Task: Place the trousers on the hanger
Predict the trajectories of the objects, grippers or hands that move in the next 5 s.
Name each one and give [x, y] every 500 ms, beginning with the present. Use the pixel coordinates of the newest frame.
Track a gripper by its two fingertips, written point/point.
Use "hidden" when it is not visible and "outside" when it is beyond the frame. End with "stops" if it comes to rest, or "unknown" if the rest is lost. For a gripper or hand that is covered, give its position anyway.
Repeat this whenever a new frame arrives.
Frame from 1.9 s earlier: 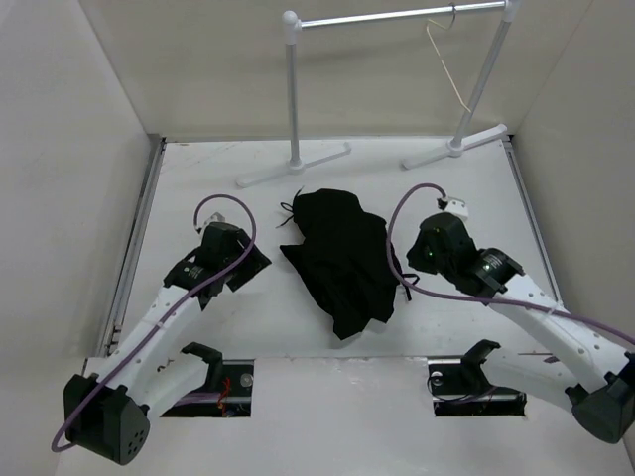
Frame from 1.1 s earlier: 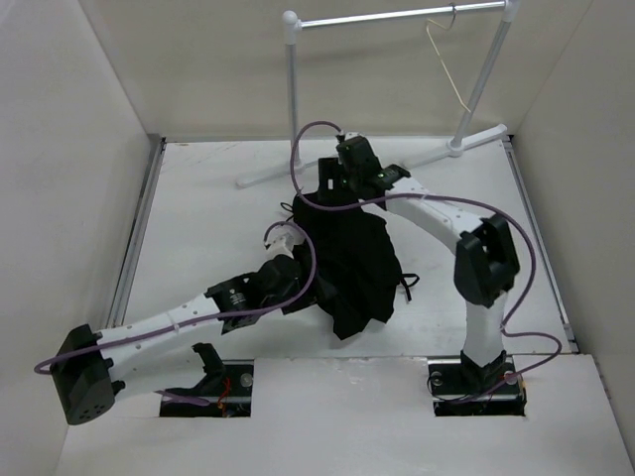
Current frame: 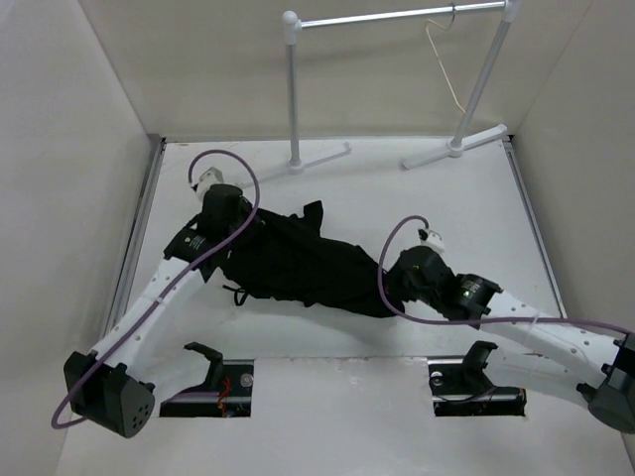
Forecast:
black trousers: [303, 265] [307, 266] [305, 262] [297, 241] [284, 203] [300, 234] [317, 270] stops
robot's left gripper: [255, 222]/[261, 217] [215, 265]/[230, 251] [228, 293]/[241, 274] [230, 222]/[232, 220] [219, 158]/[221, 156] [235, 280]/[237, 278] [197, 296]/[208, 283] [186, 220]/[194, 208] [187, 214]/[195, 205] [176, 219]/[186, 209] [187, 222]/[190, 219]
robot's right gripper: [379, 280]/[379, 280] [406, 275]/[412, 278] [388, 288]/[405, 296] [398, 236]/[398, 236] [436, 210]/[436, 210] [428, 274]/[428, 274] [451, 291]/[464, 304] [425, 266]/[427, 266] [396, 267]/[412, 273] [396, 258]/[416, 265] [392, 258]/[411, 264]

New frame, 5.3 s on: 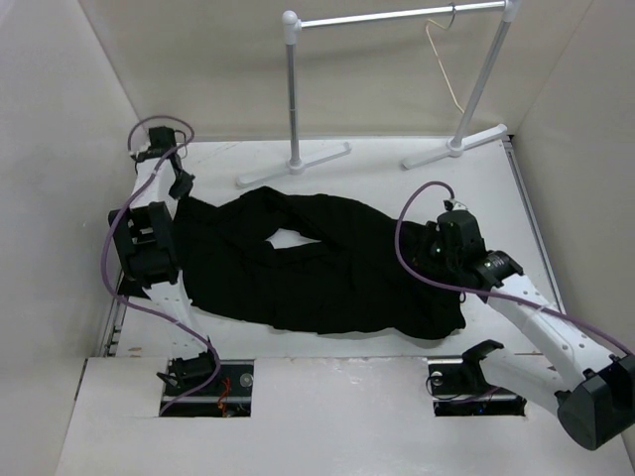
black trousers: [317, 270] [315, 265] [314, 264] [314, 262] [313, 256] [313, 250] [314, 246] stops
robot's left gripper: [186, 196]/[187, 195] [152, 141]/[154, 139] [156, 163]/[157, 161] [180, 122]/[181, 120] [168, 81]/[168, 79] [158, 193]/[159, 180] [176, 172]/[182, 157] [205, 178]/[214, 170] [190, 181]/[191, 179] [182, 157]/[191, 148] [204, 174]/[213, 166]
robot's right gripper: [404, 254]/[408, 255] [400, 243]/[414, 249] [436, 233]/[452, 245] [458, 245]/[467, 254] [481, 218]/[481, 218] [488, 223]/[488, 223] [494, 208]/[494, 208] [483, 206]/[484, 206] [484, 212]/[485, 212] [484, 211]/[484, 211] [468, 212]/[468, 213]

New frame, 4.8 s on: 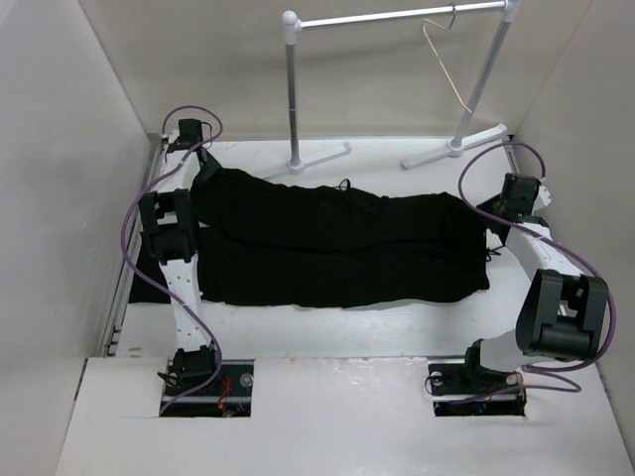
black trousers: [314, 245] [314, 245] [313, 245] [313, 241] [313, 241] [313, 241] [312, 241] [312, 241] [313, 237] [315, 229] [317, 214]
robot's left gripper: [205, 182]/[214, 175] [206, 178]/[209, 176] [185, 201]/[186, 199] [176, 161]/[178, 158] [188, 221]/[199, 208] [182, 222]/[184, 219] [186, 234]/[196, 220] [168, 307]/[174, 289] [166, 309]/[166, 305] [153, 266]/[153, 263] [153, 188]/[154, 186]
robot's right gripper: [478, 210]/[478, 211] [465, 215]/[465, 215] [475, 214]/[475, 214] [490, 187]/[492, 191] [459, 198]/[460, 198] [465, 254]/[475, 271] [473, 279]/[478, 291] [470, 268]/[476, 283] [471, 274]/[471, 274] [486, 263]/[486, 263] [493, 214]/[493, 214]

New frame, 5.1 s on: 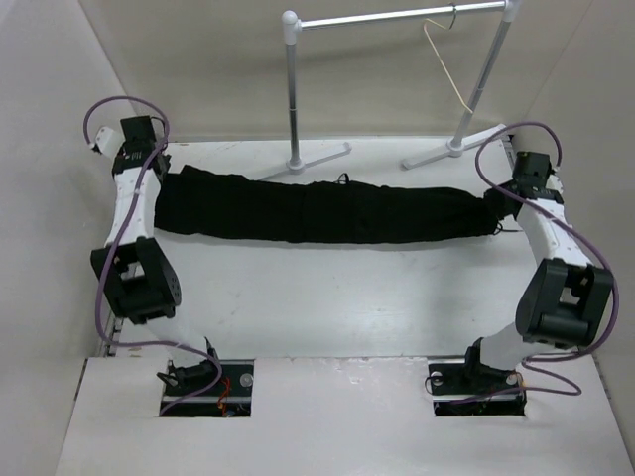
black trousers: [317, 210] [324, 198] [325, 200] [325, 200] [326, 204] [329, 231] [329, 251] [331, 251] [359, 251] [370, 246] [338, 240]
robot's left gripper: [157, 173]/[158, 171] [176, 154]/[183, 146] [174, 214]/[185, 195] [185, 227]/[192, 207] [183, 216]/[184, 214] [166, 245]/[166, 243] [168, 269]/[176, 249] [186, 256]/[197, 237] [220, 257]/[234, 241] [250, 236]/[266, 221] [197, 229]/[208, 209]
robot's right gripper: [489, 202]/[489, 202] [476, 173]/[483, 187] [475, 201]/[477, 204] [478, 210]/[486, 231] [478, 215]/[478, 216] [490, 248]/[491, 248] [493, 244]/[500, 273] [488, 252]/[490, 262] [533, 220]/[534, 223] [499, 174]/[501, 176] [334, 149]/[338, 150]

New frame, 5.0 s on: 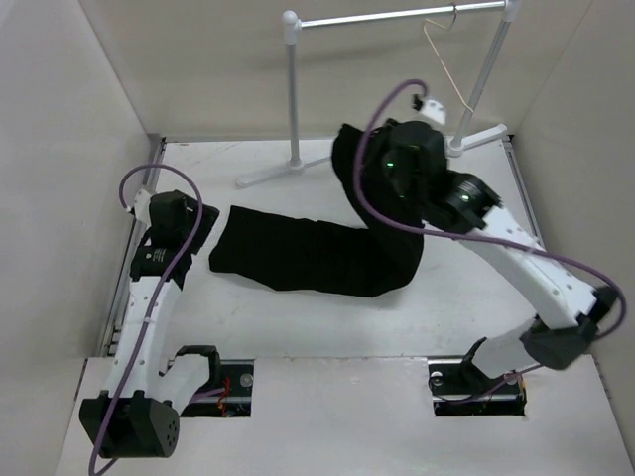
black trousers: [343, 238] [297, 253] [296, 254] [296, 254] [296, 255] [296, 255] [296, 256] [299, 260] [303, 262] [304, 260] [303, 254]
robot's left gripper: [203, 229]/[214, 210] [164, 231]/[172, 209] [223, 236]/[238, 221] [244, 227]/[253, 223] [244, 226]/[246, 225] [247, 230]/[254, 227] [237, 225]/[238, 224] [232, 211]/[238, 208] [282, 250]/[289, 246] [253, 275]/[259, 270] [271, 247]/[280, 240]
robot's right gripper: [358, 146]/[362, 148] [212, 236]/[241, 232] [340, 221]/[344, 221] [371, 280]/[388, 283] [376, 289]/[377, 289] [373, 291]/[378, 293] [376, 295]/[376, 295] [374, 306]/[377, 307] [369, 268]/[372, 269] [349, 253]/[350, 254] [350, 224]/[360, 230]

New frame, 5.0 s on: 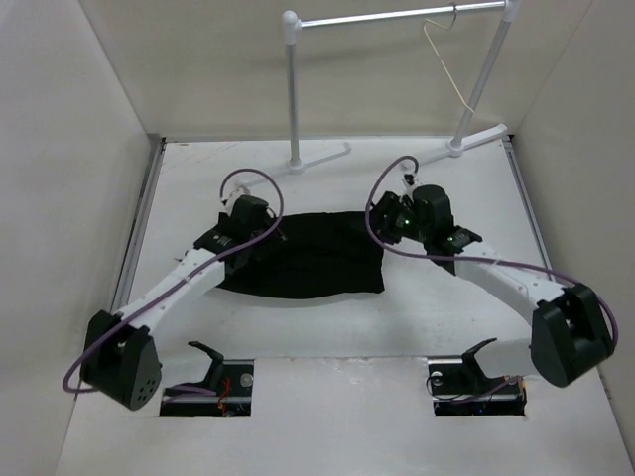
black trousers: [303, 254] [306, 257] [308, 260] stops
robot's left gripper: [276, 245]/[285, 239] [323, 246]/[331, 242] [308, 239]/[321, 233] [257, 271]/[266, 264] [256, 259]/[265, 253] [277, 245]/[282, 242] [286, 253]/[291, 250] [290, 255]/[294, 253] stops
robot's right gripper: [352, 226]/[360, 230] [369, 283]/[370, 284] [367, 272]/[380, 280] [369, 285]/[384, 293] [388, 216]/[390, 217] [488, 109]/[497, 118] [474, 102]/[483, 115] [467, 91]/[472, 102] [456, 94]/[459, 101] [452, 99]/[453, 100] [454, 98]/[454, 99]

